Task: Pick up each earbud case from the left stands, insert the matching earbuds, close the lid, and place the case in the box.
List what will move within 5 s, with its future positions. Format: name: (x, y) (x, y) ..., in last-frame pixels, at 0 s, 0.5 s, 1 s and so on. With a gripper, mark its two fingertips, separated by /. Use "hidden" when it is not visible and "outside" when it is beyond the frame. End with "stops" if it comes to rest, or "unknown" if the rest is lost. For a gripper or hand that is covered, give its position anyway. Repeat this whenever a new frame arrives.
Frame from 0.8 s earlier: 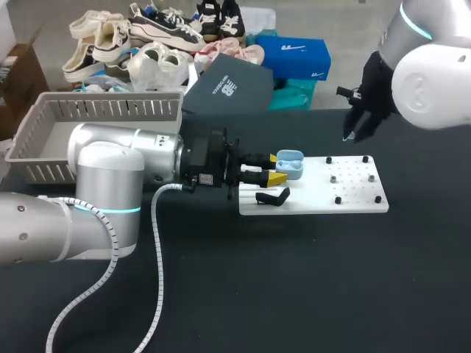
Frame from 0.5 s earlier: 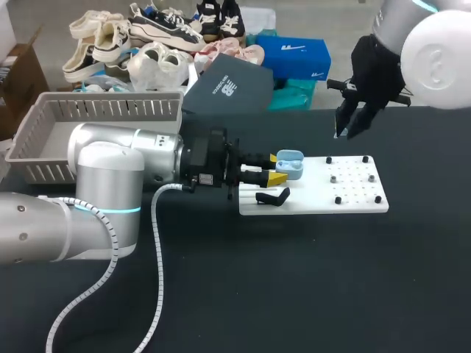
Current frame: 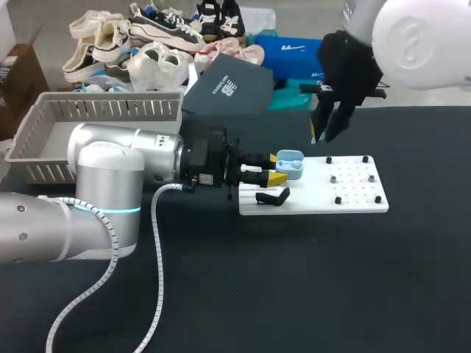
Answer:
light blue earbud: (319, 138) (297, 147) (294, 153) (290, 156) (287, 157) (287, 158) (286, 159) (286, 163) stops
robot's right gripper: (318, 139)/(326, 139) (296, 148)/(304, 148) (291, 154)/(299, 153) (285, 157)/(292, 156) (286, 159)/(293, 158) (283, 159)/(290, 158) (283, 160)/(290, 159) (282, 164)/(291, 162) (282, 144)/(312, 143) (297, 132)/(342, 137) (295, 145)/(339, 149)

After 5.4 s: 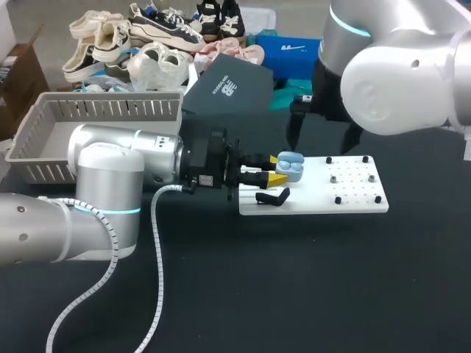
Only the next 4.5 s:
light blue earbud case: (290, 167) (290, 167) (290, 167) (290, 167) (290, 167) (275, 159) (229, 144) (169, 141) (145, 129) (137, 125)
robot's left gripper: (287, 168)/(286, 178) (287, 167)/(286, 177) (287, 167)/(286, 177) (287, 167)/(286, 177) (287, 167)/(286, 177) (279, 158)/(279, 168) (227, 144)/(228, 153) (162, 141)/(165, 149) (137, 131)/(142, 137) (132, 128)/(138, 132)
robot's right gripper: (297, 149)/(342, 152) (297, 152)/(343, 155) (295, 138)/(340, 145) (294, 147)/(338, 153) (295, 155)/(339, 159) (305, 140)/(348, 146) (327, 146)/(366, 151) (332, 148)/(370, 154) stops

